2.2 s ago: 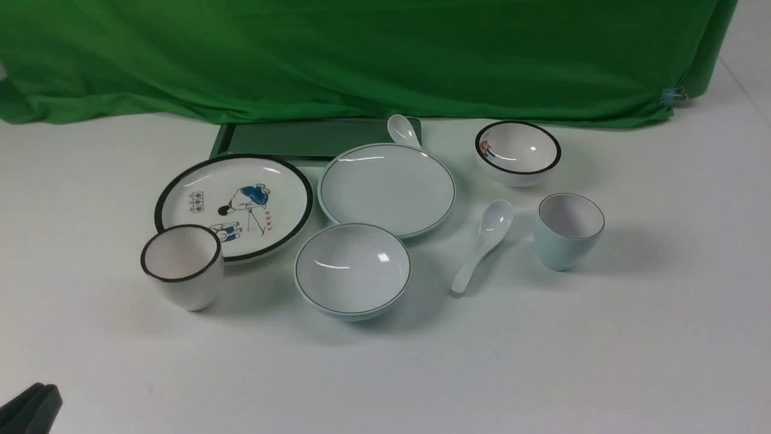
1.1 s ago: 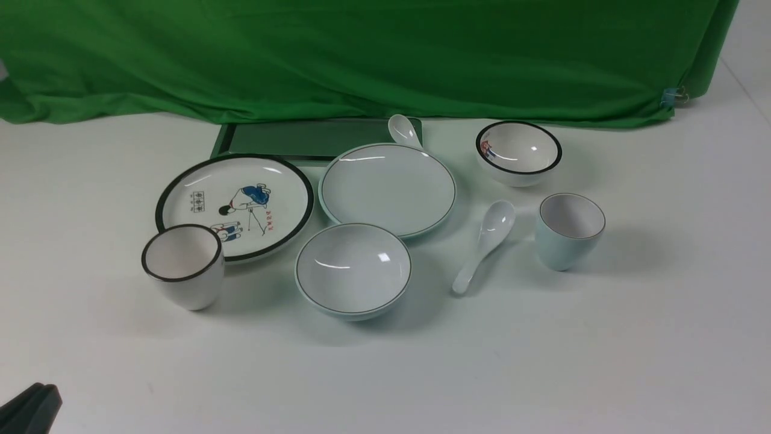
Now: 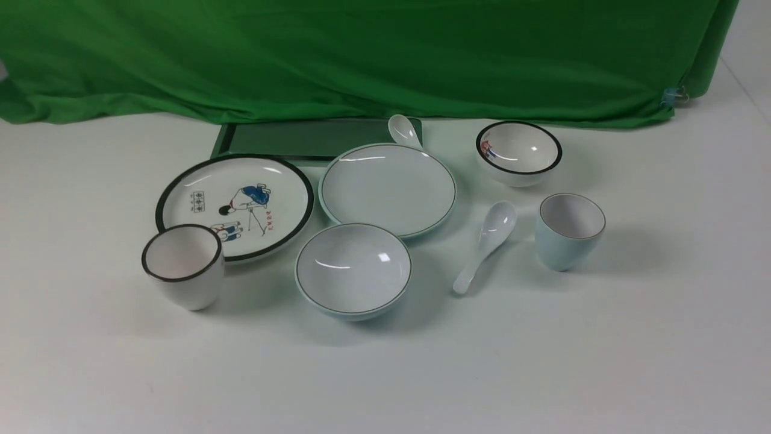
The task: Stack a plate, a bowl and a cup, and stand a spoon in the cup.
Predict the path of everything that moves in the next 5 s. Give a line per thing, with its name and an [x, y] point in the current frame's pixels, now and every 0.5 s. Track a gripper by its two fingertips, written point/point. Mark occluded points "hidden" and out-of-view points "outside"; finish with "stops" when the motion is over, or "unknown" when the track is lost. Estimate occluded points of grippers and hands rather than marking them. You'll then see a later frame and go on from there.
pale blue bowl: [352, 271] [352, 271] [352, 271] [369, 239] [398, 184] [394, 180] [391, 176] stops
pale blue cup: [569, 230] [569, 230] [569, 230] [569, 230] [569, 230] [569, 230] [569, 230] [557, 211] [527, 162] [458, 142] [405, 152]
robot's left gripper: outside [103, 132]/[104, 131] [291, 230]/[321, 242] [315, 271]/[326, 276] [354, 160]/[356, 161] [350, 166]/[352, 167] [337, 167]/[359, 172] [292, 31]/[324, 39] [183, 165]/[183, 165] [156, 271]/[156, 271] [162, 253]/[162, 253]
robot's right gripper: outside outside [648, 336]/[649, 335] [645, 333]/[647, 332] [642, 329]/[646, 327] [634, 336]/[657, 326] [582, 238]/[625, 222] [584, 208]/[622, 200] [593, 209]/[600, 206] [449, 115]/[455, 112] [412, 134]/[418, 131]

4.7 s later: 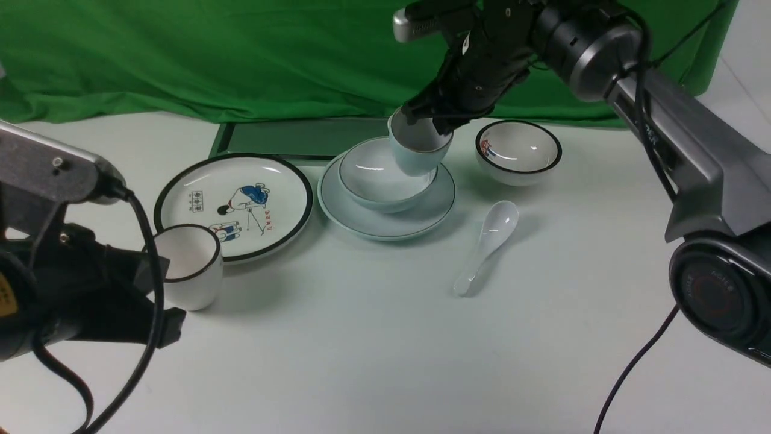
pale blue cup: [419, 141] [395, 159] [395, 167] [389, 163] stops
pale ceramic spoon: [485, 245] [485, 245] [485, 245] [485, 245] [485, 245] [485, 245] [485, 245] [478, 251] hidden [341, 104] [355, 108]
robot's left gripper: [158, 267]/[158, 267] [162, 253]/[162, 253] [167, 255]/[167, 255] [168, 255]/[168, 255] [168, 256]/[168, 256] [173, 280]/[173, 280] [180, 283]/[180, 283] [183, 283]/[183, 283] stops
robot's right gripper: [438, 124]/[444, 121] [412, 142]/[418, 140] [415, 154]/[420, 151] [409, 148]/[418, 144] [402, 147]/[426, 138] [495, 220]/[508, 183] [484, 268]/[479, 236] [474, 272]/[469, 250] [429, 257]/[429, 251] [350, 114]/[355, 109] [355, 112]/[362, 108]

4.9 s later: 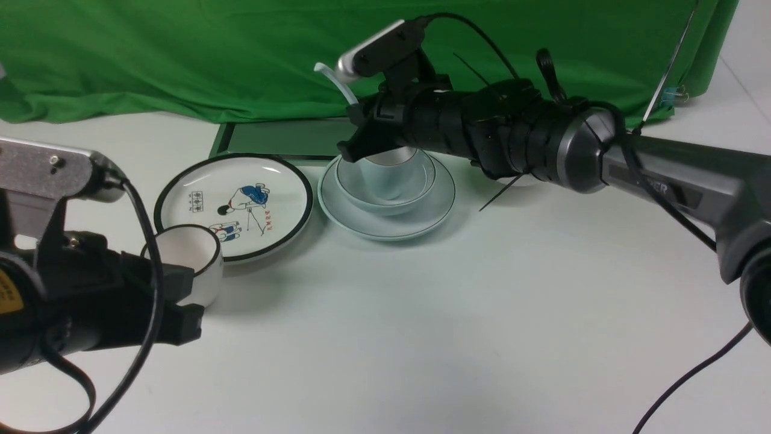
pale ceramic spoon: [351, 102] [372, 129] stops
robot's left gripper: [185, 279]/[185, 279] [175, 267]/[176, 267] [50, 197]/[50, 197] [40, 216]/[41, 216] [40, 215]/[41, 216] [39, 214]/[40, 215] [39, 214]/[40, 215] [39, 214]/[40, 215] [40, 220]/[41, 220] [15, 296]/[16, 297] [39, 400]/[40, 400]
robot's right gripper: [357, 112]/[362, 108] [349, 106]/[368, 94] [505, 92]/[506, 91] [663, 226]/[664, 225] [661, 370]/[664, 367] outside outside outside outside outside outside

